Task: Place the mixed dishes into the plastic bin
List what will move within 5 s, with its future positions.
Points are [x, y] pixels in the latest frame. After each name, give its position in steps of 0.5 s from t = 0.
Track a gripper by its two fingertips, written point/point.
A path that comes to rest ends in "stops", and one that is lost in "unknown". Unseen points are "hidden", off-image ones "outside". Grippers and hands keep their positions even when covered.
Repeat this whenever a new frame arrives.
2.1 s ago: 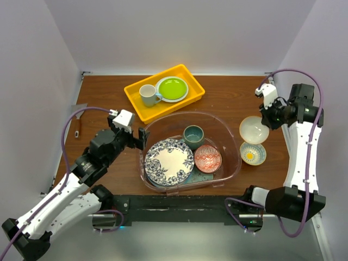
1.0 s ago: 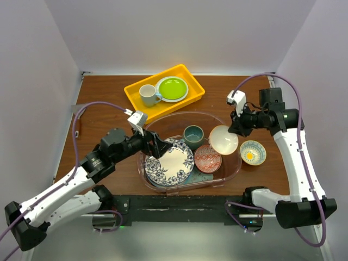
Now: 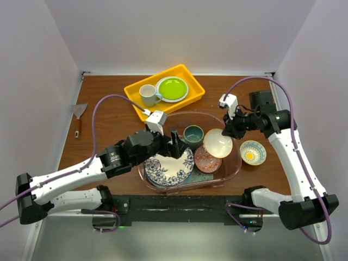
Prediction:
cream bowl with orange rim: [218, 143] [218, 143] [218, 143] [207, 146] [197, 149] [194, 152] [195, 155] [195, 158] [197, 159] [199, 161] [202, 162]
robot's left gripper: [171, 139]/[188, 144] [181, 141]/[201, 147] [194, 140]/[209, 144] [197, 139]/[198, 139] [184, 142]/[185, 142] [180, 146]/[181, 146] [182, 149]/[183, 149] [185, 150]/[186, 150] [188, 152]/[188, 152] [190, 153]/[190, 153] [193, 155]/[193, 155]
robot's right gripper: [223, 133]/[223, 132] [223, 133]/[223, 132] [223, 133]/[223, 132] [220, 135]/[221, 134] [216, 142]/[222, 129] [218, 144]/[226, 127] [221, 140]/[231, 124] [223, 138]/[234, 122] stops

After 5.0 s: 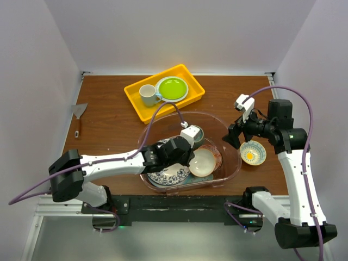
cream bowl with orange rim: [202, 162] [207, 158] stops
robot's left gripper: [193, 155]/[193, 155] [198, 151]/[199, 151] [198, 149]/[198, 150] [193, 142]/[201, 148] [176, 125]/[193, 136] [149, 121]/[169, 132] [132, 126]/[152, 135] [127, 127]/[148, 136] stops
robot's right gripper: [223, 138]/[235, 122] [223, 138]/[235, 122] [223, 138]/[235, 122] [223, 138]/[235, 122] [224, 138]/[236, 123] [227, 140]/[239, 124] [234, 140]/[247, 125] [253, 141]/[269, 130] [254, 150]/[267, 143] [254, 151]/[258, 149] [258, 146]/[258, 145]

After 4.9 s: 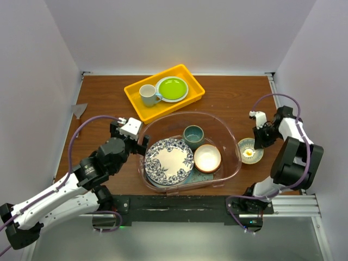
blue and yellow patterned bowl: [250, 151] [253, 134] [237, 132] [220, 148] [210, 154] [207, 156] stops
robot's left gripper: [127, 127]/[147, 136] [126, 127]/[146, 135] [124, 126]/[145, 134] [124, 126]/[145, 134] [124, 126]/[145, 133] [123, 125]/[144, 133] [123, 125]/[144, 133] [123, 125]/[144, 133] [124, 126]/[144, 134] [124, 126]/[145, 134] [120, 122]/[142, 128]
robot's right gripper: [256, 148]/[256, 148] [267, 123]/[268, 123] [239, 121]/[239, 121] [221, 138]/[221, 138] [210, 144]/[210, 143] [208, 146]/[209, 144] [208, 147]/[209, 140] [212, 146]/[215, 133] [219, 141]/[228, 125] [225, 131]/[240, 115] [233, 108]/[254, 100]

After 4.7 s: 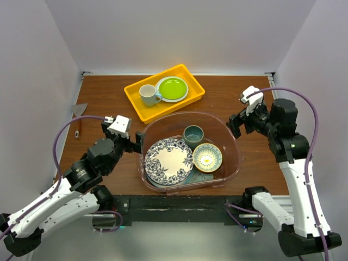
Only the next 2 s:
robot's left gripper: [123, 126]/[144, 133] [119, 119]/[141, 124] [117, 112]/[139, 115] [118, 110]/[140, 113] [115, 112]/[137, 115]
robot's right gripper: [227, 122]/[245, 109] [237, 102]/[260, 96] [246, 91]/[270, 90] [246, 91]/[270, 89] [249, 91]/[275, 91]

